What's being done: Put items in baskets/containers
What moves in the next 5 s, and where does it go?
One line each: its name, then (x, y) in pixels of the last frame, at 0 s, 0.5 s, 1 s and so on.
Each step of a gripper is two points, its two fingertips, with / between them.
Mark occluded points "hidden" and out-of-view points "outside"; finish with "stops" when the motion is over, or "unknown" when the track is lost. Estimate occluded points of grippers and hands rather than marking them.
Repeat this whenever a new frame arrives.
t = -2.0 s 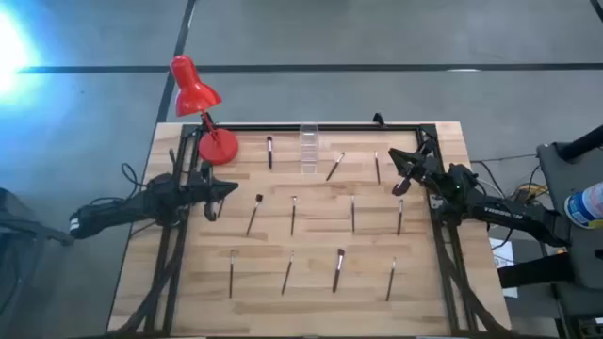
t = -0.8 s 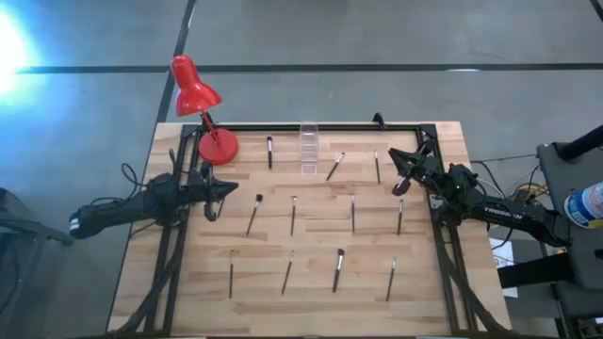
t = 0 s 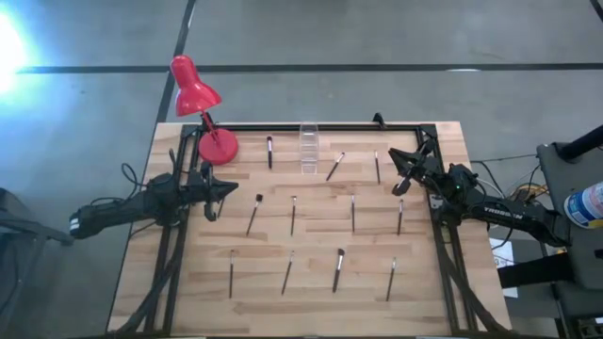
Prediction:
thin black makeup brush: (377, 168) (377, 168) (377, 168) (377, 168) (379, 168) (379, 168) (379, 168) (381, 167) (385, 167) (366, 162) (345, 150)
robot's right gripper: (388, 151)/(389, 150) (388, 151)/(389, 150) (393, 146)/(394, 145) (383, 150)/(383, 150) (377, 156)/(377, 156) (375, 154)/(380, 153) (376, 152)/(379, 152) (377, 153)/(377, 153) (376, 153)/(376, 153) (361, 143)/(361, 143) (341, 144)/(341, 144)

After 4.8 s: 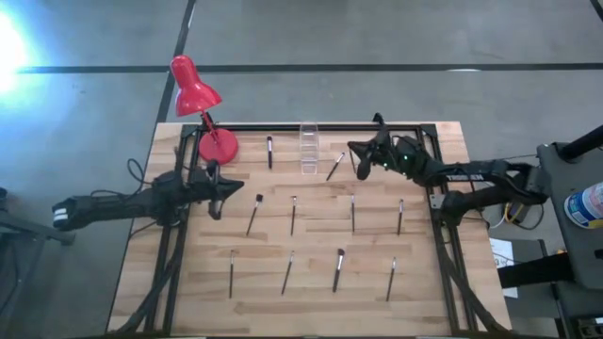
thin black makeup brush: (352, 158) (330, 135) (309, 115) (310, 118) (310, 121) (310, 125) stops
robot's right gripper: (347, 144)/(347, 144) (321, 126)/(321, 126) (305, 100)/(305, 100) (304, 103)/(304, 103) (305, 107)/(305, 107) (306, 111)/(306, 111) (307, 112)/(307, 112) (306, 116)/(308, 113) (310, 119)/(310, 119) (325, 148)/(325, 148) (335, 169)/(335, 169)

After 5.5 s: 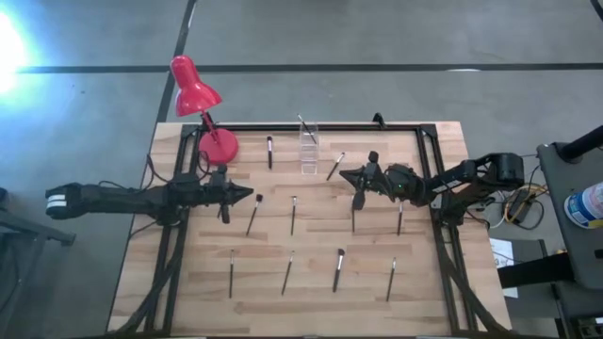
thin black makeup brush: (222, 202) (222, 202) (222, 202) (222, 202) (222, 202) (222, 202) (222, 202) (222, 199) (222, 199) (246, 195) (257, 191)
robot's left gripper: (253, 191)/(253, 191) (256, 196)/(256, 197) (259, 207)/(259, 207) (255, 213)/(255, 213) (235, 199)/(237, 202) (227, 186)/(230, 189) (228, 181)/(232, 183) (226, 182)/(229, 184) (234, 183)/(234, 183) (258, 180)/(258, 180) (259, 178)/(259, 178)
robot's right gripper: (339, 173)/(339, 173) (339, 173)/(339, 173) (339, 173)/(339, 173) (338, 173)/(338, 173) (337, 172)/(337, 172) (337, 172)/(337, 172) (337, 172)/(337, 172) (337, 172)/(337, 172) (337, 172)/(337, 172) (335, 174)/(335, 174) (316, 193)/(316, 193)

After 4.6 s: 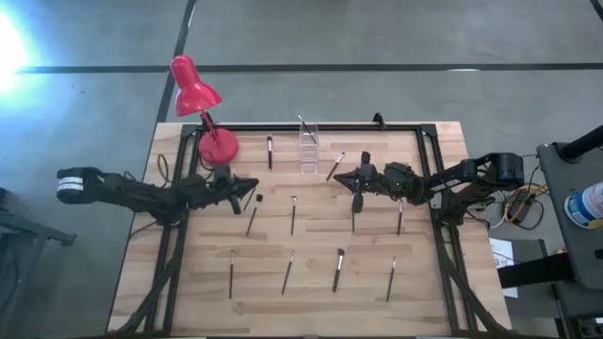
thin black makeup brush: (252, 194) (258, 190) (281, 194) (292, 197) (294, 197) (294, 197) (297, 201) (307, 161) (315, 128) (309, 125) (306, 128)
robot's left gripper: (258, 180)/(258, 180) (262, 179)/(262, 179) (287, 185)/(287, 185) (298, 188)/(298, 188) (298, 188)/(298, 188) (297, 189)/(297, 192) (272, 190)/(272, 194) (262, 194)/(262, 194) stops
robot's right gripper: (333, 178)/(333, 178) (310, 194)/(310, 194) (298, 201)/(298, 195) (295, 199)/(295, 191) (294, 195)/(294, 194) (294, 196)/(294, 195) (297, 196)/(297, 195) (315, 157)/(315, 157) (310, 114)/(310, 114) (303, 114)/(303, 114) (306, 120)/(307, 120)

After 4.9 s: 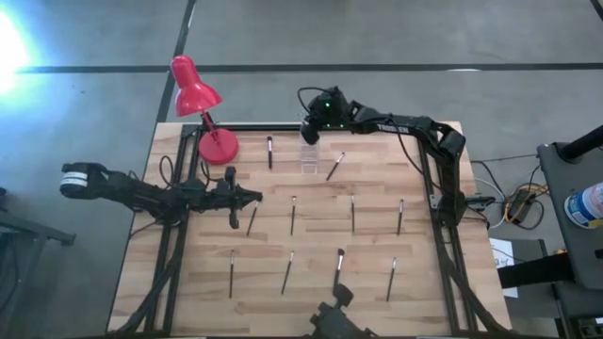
robot's right gripper: (306, 120)/(306, 120) (306, 121)/(307, 119) (308, 119)/(309, 118) (317, 135)/(317, 135) (345, 160)/(345, 160) (370, 191)/(370, 191) (380, 242)/(380, 242) (397, 259)/(400, 258) (394, 262)/(400, 259) (394, 260)/(397, 259) (395, 259)/(395, 258)

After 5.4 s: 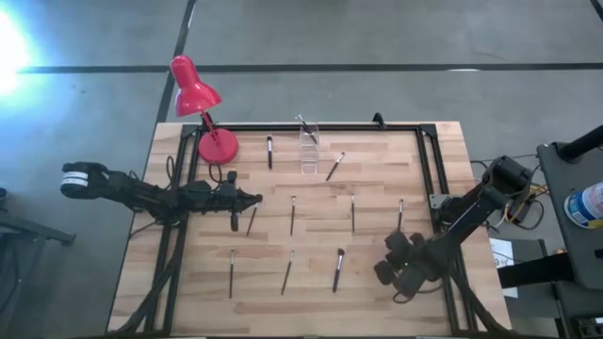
thin black makeup brush: hidden (368, 250) (324, 208) (312, 148) (309, 120) (307, 119) (308, 122) (309, 126) stops
robot's right gripper: (387, 257)/(387, 256) (358, 237)/(358, 237) (314, 208)/(314, 208) (304, 138)/(304, 138) (305, 104)/(305, 104) (299, 104)/(299, 103) (303, 111)/(303, 111) (307, 113)/(307, 113) (305, 115)/(308, 112) (311, 130)/(311, 129) (324, 154)/(324, 154)

